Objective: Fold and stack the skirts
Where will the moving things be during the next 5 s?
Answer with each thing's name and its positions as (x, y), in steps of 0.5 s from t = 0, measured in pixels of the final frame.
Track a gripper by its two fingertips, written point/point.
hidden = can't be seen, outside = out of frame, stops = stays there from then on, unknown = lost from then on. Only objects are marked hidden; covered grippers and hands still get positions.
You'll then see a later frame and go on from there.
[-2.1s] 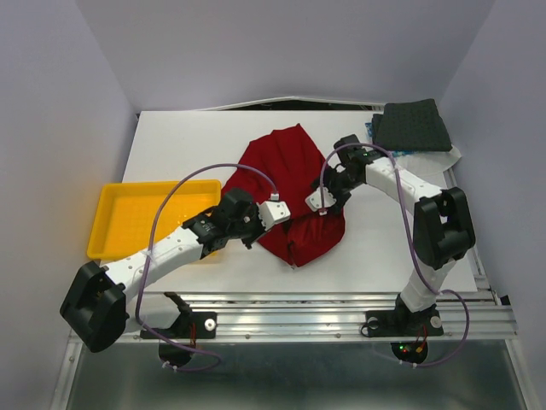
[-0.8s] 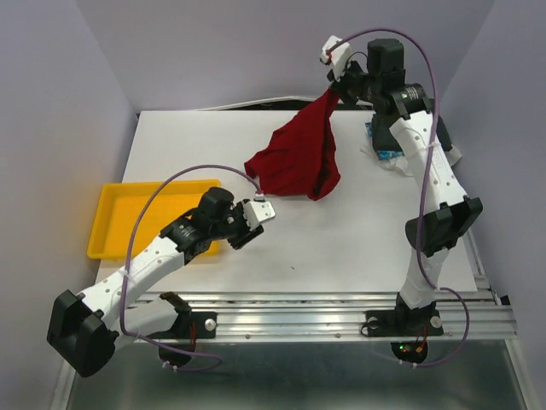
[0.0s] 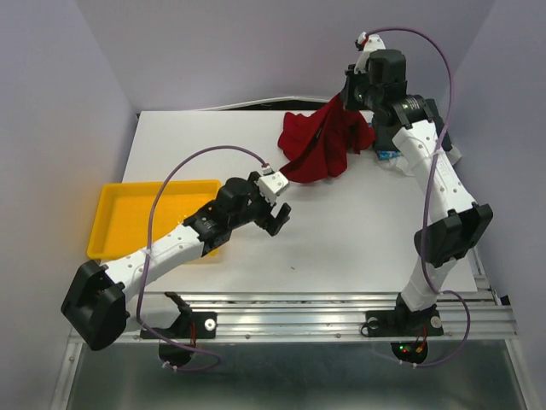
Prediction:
red pleated skirt: (324, 142) (325, 144) (327, 147) (327, 150) (325, 152) (308, 151) (278, 154) (296, 169) (312, 147) (308, 184) (321, 152)
robot's left gripper: (270, 196)/(289, 217) (275, 179)/(292, 201) (272, 168)/(290, 188) (267, 159)/(286, 179) (274, 161)/(283, 178) (257, 143)/(257, 143) (233, 107)/(233, 107) (247, 125)/(247, 125) (267, 139)/(267, 139) (245, 125)/(245, 125) (246, 132)/(246, 132)
robot's right gripper: (341, 93)/(341, 93) (336, 93)/(336, 93) (336, 93)/(336, 93) (337, 95)/(337, 95) (332, 98)/(332, 98) (349, 92)/(349, 92) (358, 96)/(358, 96) (364, 104)/(364, 104) (376, 82)/(376, 82) (364, 108)/(364, 108) (364, 97)/(364, 97)

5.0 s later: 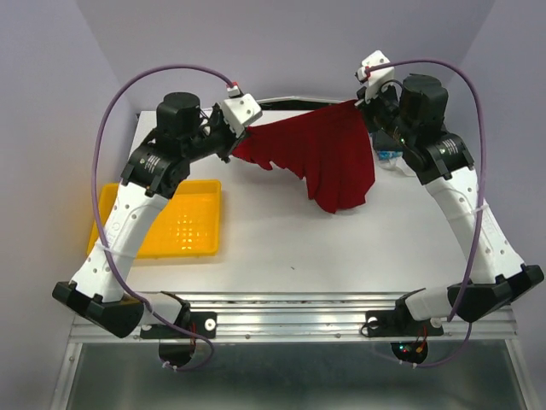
red pleated skirt: (323, 151) (288, 169) (288, 167) (291, 163) (293, 161) (299, 184) (302, 196) (298, 202) (300, 206) (301, 212) (296, 225)
robot's left gripper: (246, 132)/(246, 132) (243, 126)/(243, 126) (239, 53)/(239, 53) (244, 132)/(244, 132) (261, 194)/(261, 194) (268, 220)/(273, 248) (249, 204)/(258, 213) (249, 208)/(259, 214) (259, 178)/(270, 184) (252, 175)/(266, 184) (252, 195)/(263, 202)
robot's right gripper: (364, 98)/(364, 98) (354, 90)/(354, 90) (347, 36)/(347, 36) (338, 109)/(338, 109) (352, 171)/(352, 171) (362, 222)/(372, 193) (350, 198)/(358, 186) (342, 239)/(347, 227) (303, 251)/(306, 238) (344, 218)/(351, 207) (332, 254)/(335, 243)

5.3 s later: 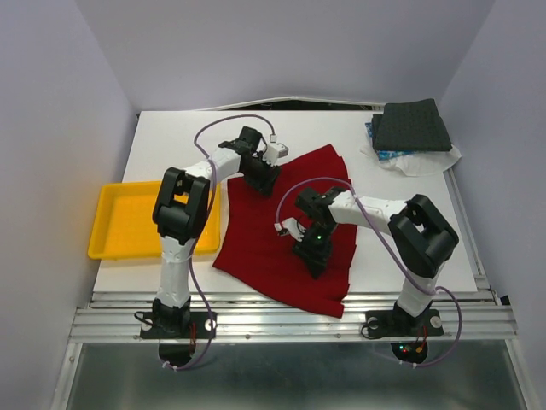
red pleated skirt: (293, 234) (296, 239) (296, 239) (296, 239) (302, 230) (309, 218) (312, 211) (312, 205) (317, 223) (324, 238) (320, 221)
robot's left gripper: (263, 189)/(272, 197) (264, 181)/(274, 193) (249, 162)/(261, 174) (237, 168)/(250, 180) (240, 181)/(247, 187) (245, 171)/(252, 177) (244, 170)/(244, 170) (241, 166)/(241, 166) (242, 197)/(242, 197) (252, 256)/(252, 256) (258, 236)/(258, 236)
robot's right gripper: (313, 278)/(317, 268) (322, 189)/(330, 175) (322, 168)/(333, 148) (322, 174)/(327, 156) (322, 165)/(322, 164) (325, 152)/(325, 152) (326, 145)/(326, 145) (332, 133)/(332, 133) (351, 175)/(351, 175) (361, 261)/(361, 261) (349, 230)/(349, 230)

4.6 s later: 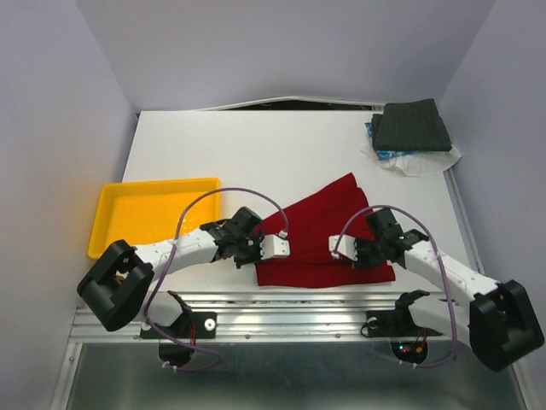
red pleated skirt: (326, 240) (319, 217) (320, 210) (320, 214) (309, 202) (304, 194) (305, 195) (298, 193) (290, 191) (282, 189) (282, 189)
robot's left gripper: (254, 259)/(254, 259) (252, 227)/(252, 227) (256, 208)/(256, 208) (259, 257)/(259, 257) (262, 248)/(262, 248) (273, 246)/(276, 255) (276, 231)/(282, 244) (278, 235)/(284, 246) (282, 242)/(283, 243) (276, 237)/(278, 240) (273, 233)/(282, 246)
robot's right gripper: (358, 257)/(358, 257) (348, 226)/(348, 226) (357, 188)/(357, 188) (363, 244)/(363, 244) (354, 212)/(354, 212) (350, 196)/(367, 175) (327, 221)/(345, 224) (315, 229)/(326, 241) (305, 227)/(312, 234) (295, 215)/(301, 219) (299, 226)/(308, 231)

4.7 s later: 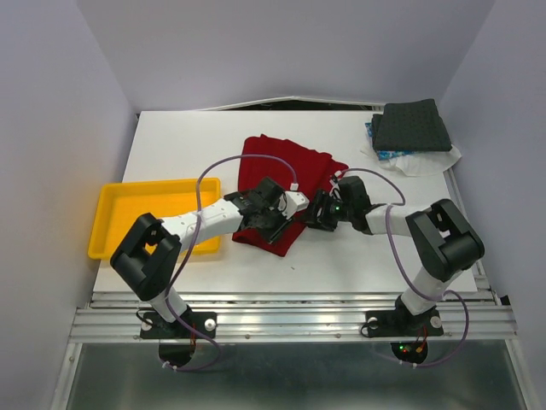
robot's left gripper: (275, 233)/(280, 239) (273, 237)/(280, 246) (276, 240)/(278, 242) (286, 239)/(287, 241) (287, 248)/(288, 250) stops
robot's right gripper: (299, 219)/(310, 225) (291, 233)/(298, 238) (287, 239)/(289, 240) (288, 240)/(288, 240) (283, 228)/(293, 233) (342, 209)/(353, 213) (332, 173)/(343, 176) (325, 167)/(336, 171) (330, 155)/(347, 160) (322, 167)/(334, 171) (330, 158)/(330, 158)

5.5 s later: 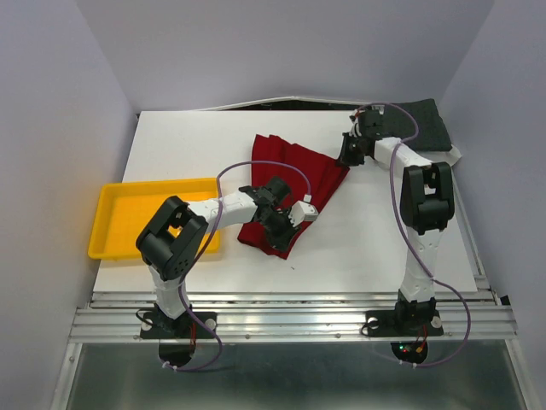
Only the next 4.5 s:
red pleated skirt: (288, 190) (290, 185) (296, 184) (296, 184) (293, 184) (300, 181) (300, 181) (300, 181) (296, 172) (292, 164)
robot's left gripper: (285, 250)/(286, 252) (281, 236)/(288, 252) (256, 139)/(272, 150) (263, 185)/(267, 188) (268, 219)/(268, 219) (287, 234)/(292, 238) (261, 183)/(280, 204) (244, 191)/(264, 209) (241, 192)/(261, 209) (244, 192)/(261, 212)
robot's right gripper: (341, 163)/(341, 163) (336, 165)/(348, 166) (333, 142)/(356, 142) (284, 155)/(296, 152) (272, 163)/(280, 164) (280, 151)/(293, 152) (319, 174)/(335, 180) (313, 210)/(327, 221) (311, 185)/(315, 185) (313, 197)/(330, 198)

